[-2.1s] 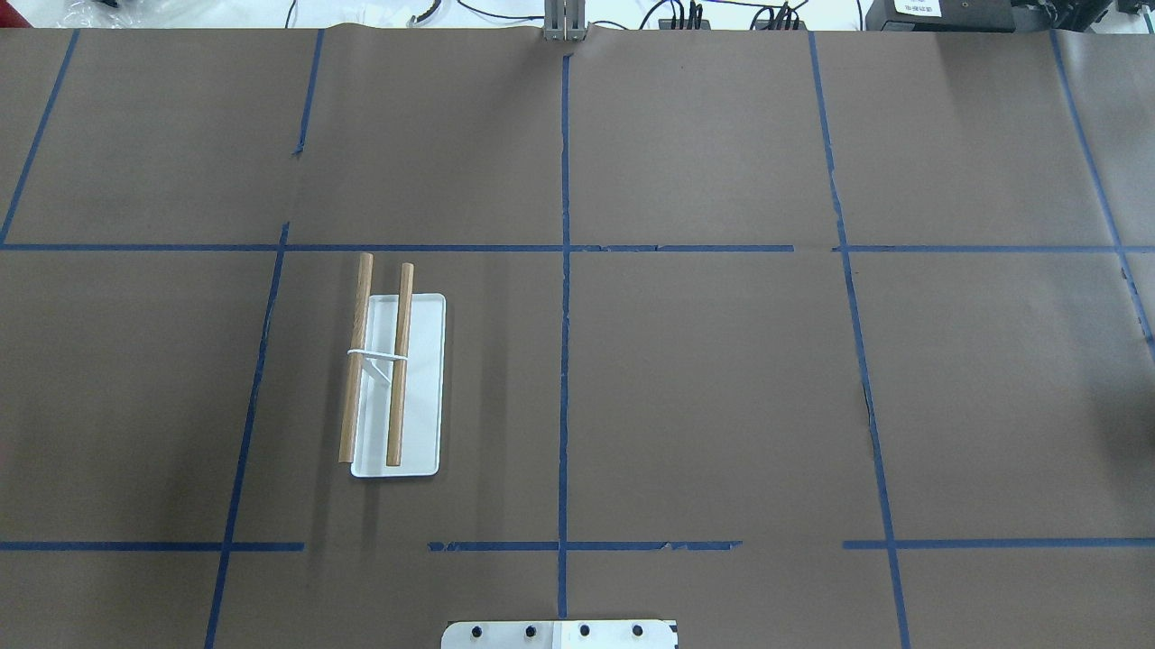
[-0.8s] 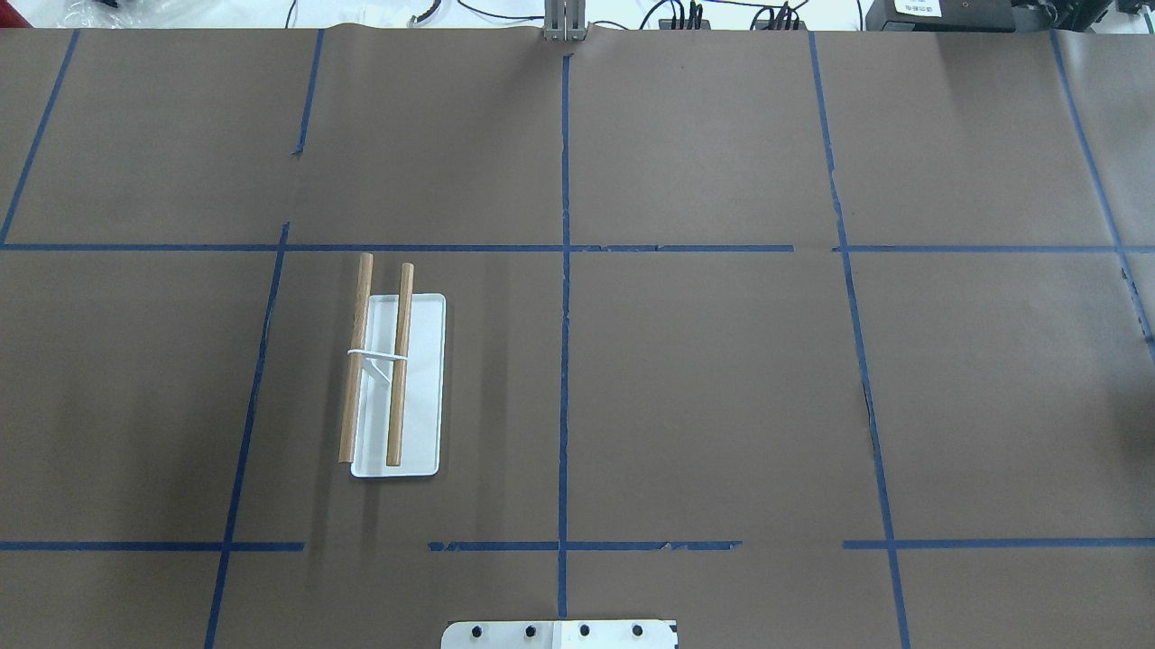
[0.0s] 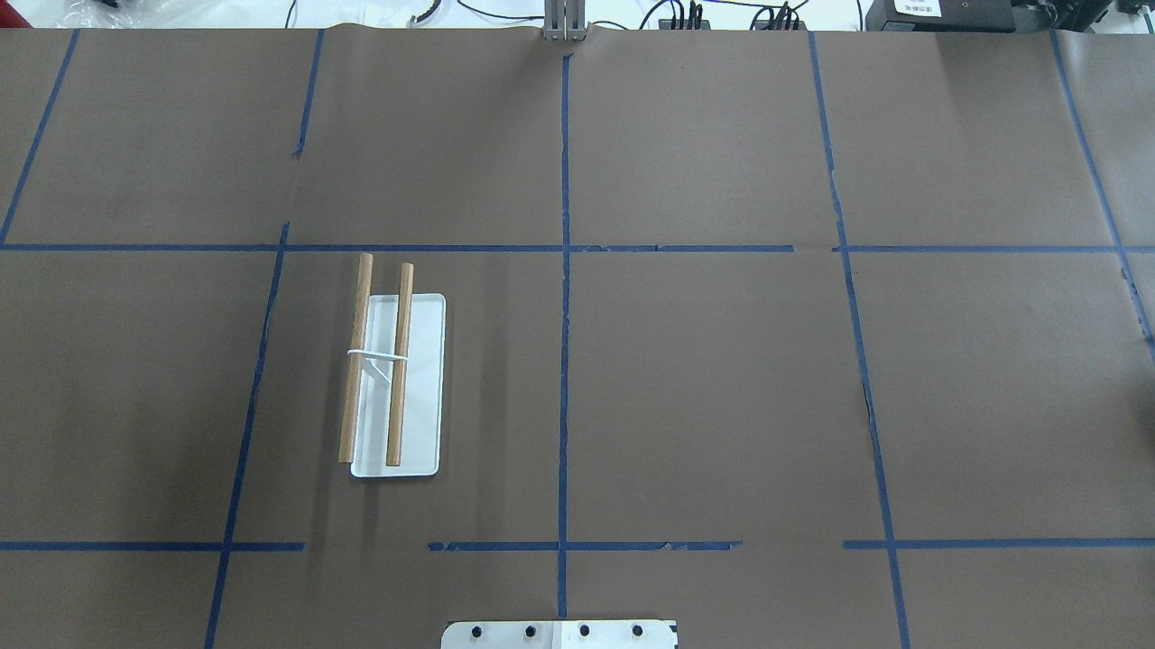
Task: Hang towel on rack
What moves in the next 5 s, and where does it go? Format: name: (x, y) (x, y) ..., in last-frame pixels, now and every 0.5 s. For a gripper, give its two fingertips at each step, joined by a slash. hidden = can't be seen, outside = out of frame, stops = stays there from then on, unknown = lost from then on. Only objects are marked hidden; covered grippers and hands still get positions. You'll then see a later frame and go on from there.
purple towel: hidden hidden hidden hidden (1135, 259) (1047, 186) (925, 139) (759, 129) (677, 134) (634, 146) (598, 192)
robot's left gripper: outside outside outside outside outside outside (62, 157)/(129, 150) (215, 192)/(269, 156) (280, 190)/(327, 129) (375, 224)/(421, 153) (431, 238)/(480, 165)
robot's right gripper: outside outside outside outside outside (1143, 103)/(1148, 104) (938, 57)/(944, 60) (766, 71)/(771, 77) (694, 76)/(699, 83) (645, 90)/(650, 97) (597, 152)/(603, 156)

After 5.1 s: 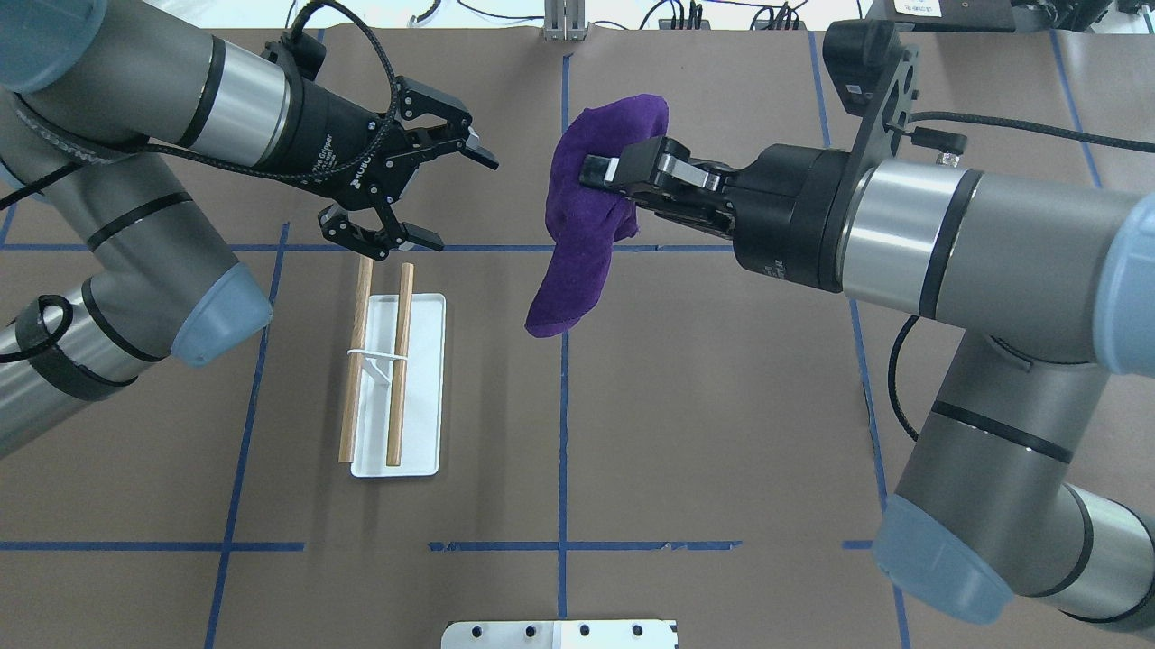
purple towel: (588, 207) (572, 229) (565, 238) (563, 239) (564, 236) (561, 238) (555, 307) (528, 297) (497, 289) (471, 294) (457, 292)
robot's left gripper: (441, 239)/(491, 166) (475, 246)/(526, 173) (501, 269)/(553, 197) (523, 278)/(575, 210) (545, 264)/(570, 232) (555, 249)/(557, 247) (554, 248)/(555, 246) (551, 244)/(552, 242) (520, 243)/(522, 241) (487, 258)/(489, 256) (472, 255)/(474, 254)
robot's right gripper: (584, 167)/(591, 171) (559, 199)/(565, 202) (550, 205)/(557, 208) (548, 205)/(555, 208) (547, 205)/(554, 207) (542, 201)/(561, 208) (545, 201)/(612, 225) (694, 226)/(746, 244) (891, 146)/(931, 174) (1017, 127)/(1067, 143) (1047, 134)/(1105, 142)

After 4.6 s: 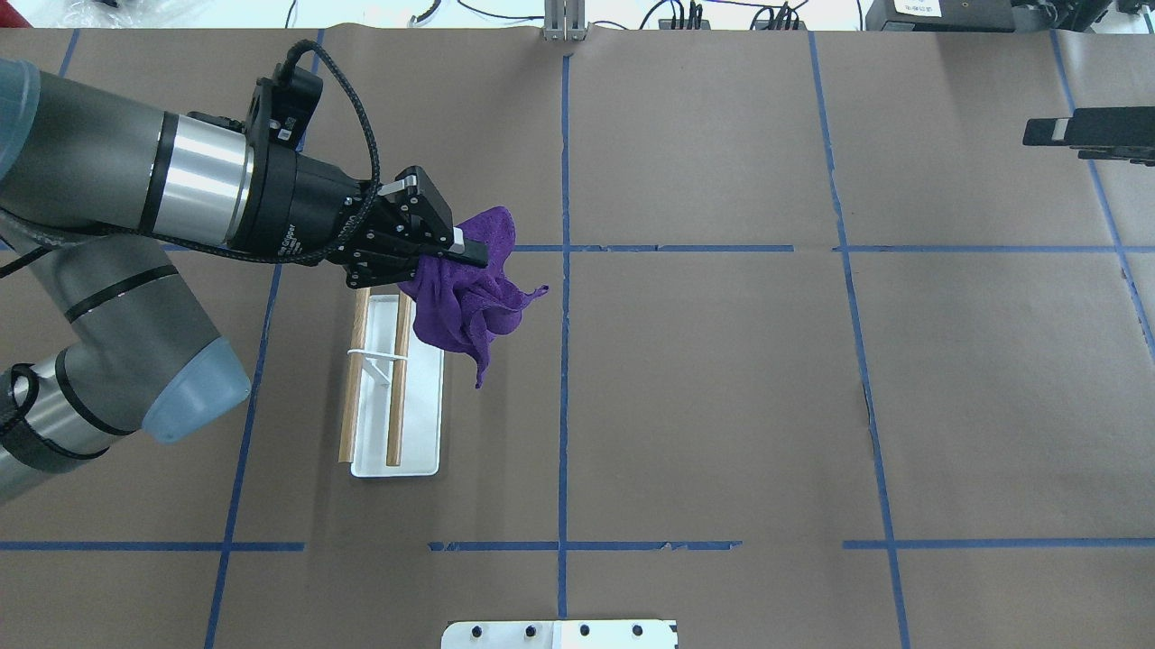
purple towel: (467, 292) (454, 292) (453, 324) (413, 344) (381, 360) (370, 369) (368, 370) (365, 367) (361, 366) (362, 370) (370, 375)
robot's left gripper: (484, 259)/(486, 257) (469, 256)/(470, 255) (459, 286)/(460, 285) (402, 308)/(404, 307) (350, 327)/(351, 327) (319, 339)/(321, 339) (316, 341)/(317, 341) (309, 342)/(310, 342) (301, 340)/(302, 341) (287, 339)/(311, 340) (248, 325)/(295, 326)
robot's right gripper: (1025, 130)/(1077, 144) (1054, 134)/(1114, 140) (1075, 146)/(1143, 151) (1073, 152)/(1144, 158) (1072, 151)/(1143, 158) (1063, 150)/(1133, 156) (1058, 146)/(1127, 153) (1056, 143)/(1126, 150) (1056, 143)/(1125, 150) (1056, 143)/(1126, 150) (1064, 150)/(1136, 159)

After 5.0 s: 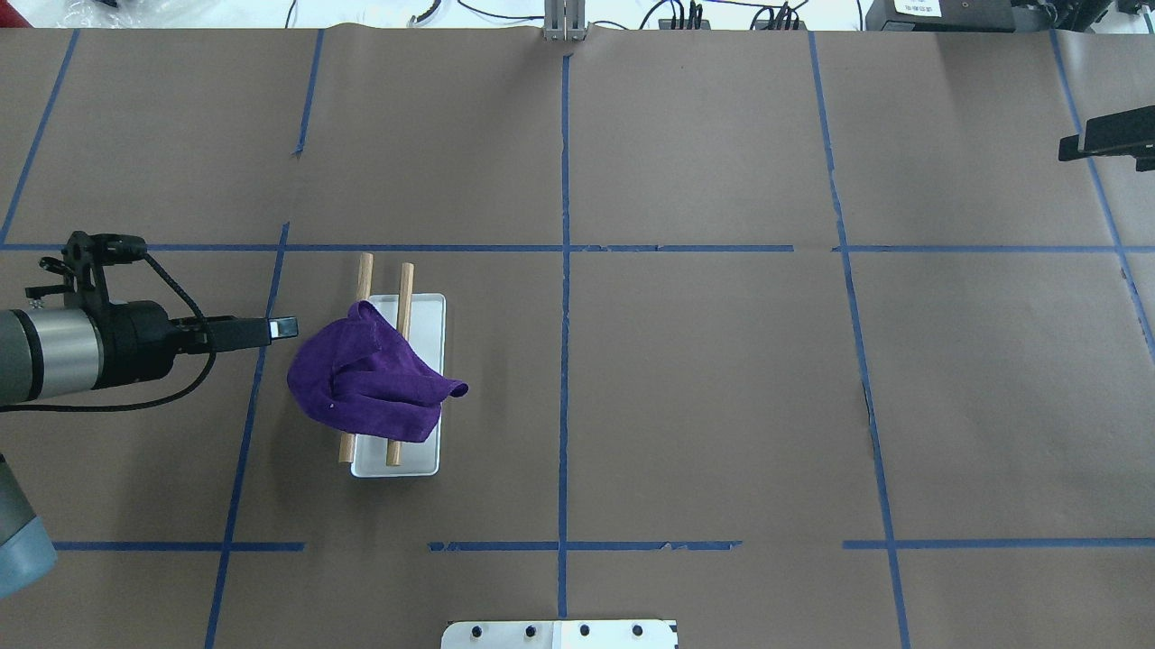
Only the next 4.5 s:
robot's left gripper: (247, 325)/(294, 325) (168, 271)/(221, 272) (46, 209)/(111, 221) outside outside outside outside outside stops
robot's right gripper: (1064, 150)/(1136, 160) (1126, 176)/outside outside outside outside outside outside outside outside outside

